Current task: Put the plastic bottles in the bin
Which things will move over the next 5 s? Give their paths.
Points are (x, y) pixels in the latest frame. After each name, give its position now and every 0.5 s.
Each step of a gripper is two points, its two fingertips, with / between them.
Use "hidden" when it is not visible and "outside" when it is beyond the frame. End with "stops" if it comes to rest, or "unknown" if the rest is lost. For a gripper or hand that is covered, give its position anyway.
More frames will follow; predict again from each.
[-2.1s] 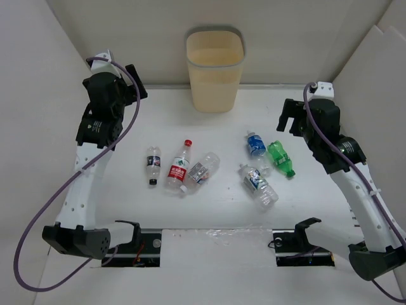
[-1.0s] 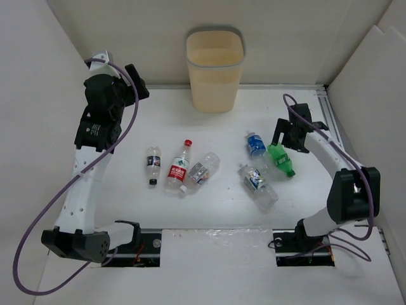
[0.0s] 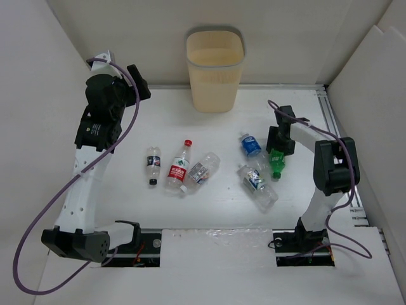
green plastic bottle: (277, 160) (289, 153) (270, 115) (237, 101) (225, 72) (212, 36) (213, 78) hidden hidden hidden hidden
clear bottle with blue label: (255, 153) (256, 154) (256, 154) (256, 154) (256, 154) (256, 154) (256, 154) (256, 155) (260, 144) (270, 122) (275, 100)
robot's left gripper: (119, 89)/(146, 82) (137, 90)/(162, 86) (212, 99)/(228, 112) (233, 106)/(247, 124) (224, 78)/(235, 84) (197, 35)/(220, 38) (193, 21)/(219, 25) (162, 72)/(187, 77) (180, 98)/(201, 101) (227, 120)/(244, 128) (256, 111)/(264, 126)
robot's right gripper: (270, 153)/(284, 155) (283, 144)/(297, 147) (252, 93)/(264, 94) (224, 97)/(228, 93) (247, 86)/(258, 85) (260, 104)/(276, 104) (247, 123)/(268, 124) (241, 139)/(261, 138) (250, 148)/(255, 147) (266, 99)/(276, 101) (262, 93)/(267, 91)

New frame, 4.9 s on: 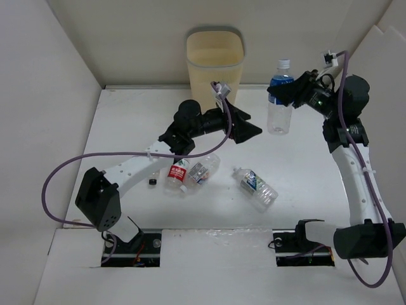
clear bottle with blue label: (280, 98) (258, 106) (231, 49) (215, 30) (210, 75) hidden hidden hidden hidden hidden hidden
clear bottle with blue-green label: (256, 187) (256, 187) (256, 187) (256, 187) (256, 187) (256, 189) (253, 189) (271, 155) (266, 132) (263, 123) (238, 81)
robot's left gripper: (251, 116)/(262, 129) (268, 117)/(273, 130) (246, 65)/(254, 68) (216, 40)/(228, 41) (188, 31)/(212, 31) (158, 51)/(186, 55) (195, 99)/(219, 106) (211, 114)/(231, 124) (248, 123)/(256, 139) (270, 137)/(271, 150) (240, 61)/(249, 66)
robot's right gripper: (269, 88)/(275, 86) (246, 99)/(248, 94) (272, 90)/(283, 88) (269, 108)/(282, 106) (248, 141)/(267, 138) (237, 179)/(258, 176) (240, 186)/(254, 184) (258, 145)/(274, 148) (253, 118)/(264, 113) (249, 114)/(256, 106) (274, 108)/(288, 100)

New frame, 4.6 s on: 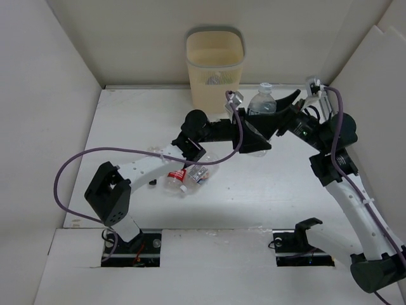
clear bottle with blue-green label: (261, 121) (231, 69) (211, 35) hidden hidden hidden hidden hidden hidden hidden hidden
clear bottle with grey label: (201, 172) (201, 172) (201, 172) (201, 172) (201, 172) (208, 170) (235, 154) (259, 136) (254, 120) (243, 64) (215, 31)
robot's left gripper: (271, 138)/(271, 143) (226, 38)/(238, 41) (198, 42)/(220, 43) (187, 5)/(219, 9) (160, 68)/(190, 73) (189, 104)/(214, 110) (205, 125)/(229, 134) (236, 135)/(254, 149) (258, 143)/(262, 147) (235, 60)/(248, 63) (206, 31)/(224, 31)
robot's right gripper: (248, 114)/(256, 104) (275, 110)/(290, 103) (272, 133)/(289, 126) (225, 142)/(245, 143) (209, 150)/(227, 160) (204, 158)/(209, 162) (251, 134)/(261, 142) (257, 119)/(268, 123) (252, 115)/(266, 118) (282, 111)/(301, 118) (270, 127)/(289, 131)

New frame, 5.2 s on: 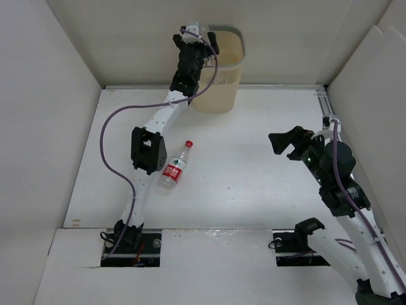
clear bottle with grey label: (207, 48) (210, 62) (211, 65) (211, 65) (211, 65) (211, 65) (211, 65) hidden hidden (207, 65) (207, 65)
bottle with red label and cap: (176, 167) (176, 167) (176, 168) (190, 170) (214, 159) (237, 136) (237, 105) (227, 51) (223, 50) (224, 67) (223, 68)
robot's left gripper: (190, 35)/(213, 33) (176, 10)/(206, 11) (131, 80)/(160, 72) (142, 103)/(169, 97) (172, 123)/(195, 124) (221, 133)/(237, 142) (255, 150)/(258, 152) (220, 38)/(229, 40) (206, 40)/(229, 42) (178, 13)/(206, 12) (119, 92)/(144, 76)
robot's right gripper: (270, 133)/(288, 136) (217, 147)/(237, 148) (178, 140)/(197, 147) (183, 153)/(185, 154) (223, 136)/(227, 138) (246, 112)/(250, 112) (244, 108)/(261, 107) (270, 108)/(291, 112) (265, 125)/(284, 124) (244, 129)/(265, 127) (181, 142)/(202, 140)

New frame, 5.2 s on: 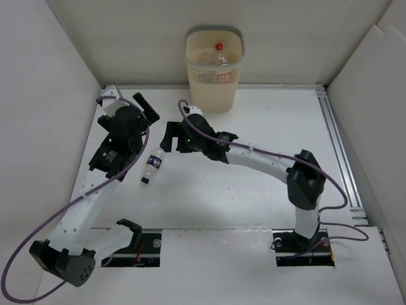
small bottle with black cap: (153, 165) (152, 164) (162, 161) (186, 153) (223, 122) (225, 127) (221, 130) (226, 118) (229, 63) (218, 44) (213, 39)
robot's left gripper: (125, 120)/(148, 106) (105, 134)/(129, 118) (108, 147)/(133, 135) (129, 144)/(153, 138) (191, 142)/(204, 146) (223, 139)/(232, 149) (225, 131)/(232, 143) (236, 125)/(240, 131) (231, 56)/(239, 60) (218, 46)/(226, 48) (217, 38)/(224, 41)
robot's right gripper: (161, 145)/(181, 145) (141, 162)/(160, 165) (143, 161)/(154, 163) (170, 158)/(180, 159) (221, 118)/(228, 116) (223, 129)/(224, 123) (216, 135)/(215, 130) (232, 125)/(229, 117) (267, 115)/(276, 107) (263, 134)/(273, 126) (262, 135)/(271, 128)

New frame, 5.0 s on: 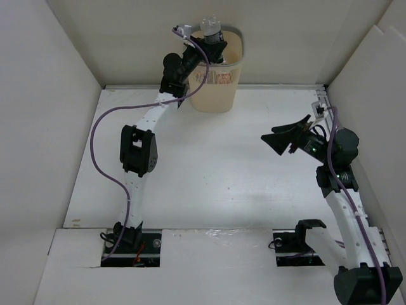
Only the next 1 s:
small bottle with black cap: (213, 39) (205, 44) (206, 57)
robot's left gripper: (217, 38)/(224, 41) (203, 25)/(221, 28) (195, 27)/(215, 28)
robot's right gripper: (262, 135)/(271, 128) (263, 139)/(272, 130) (269, 131)/(283, 127)

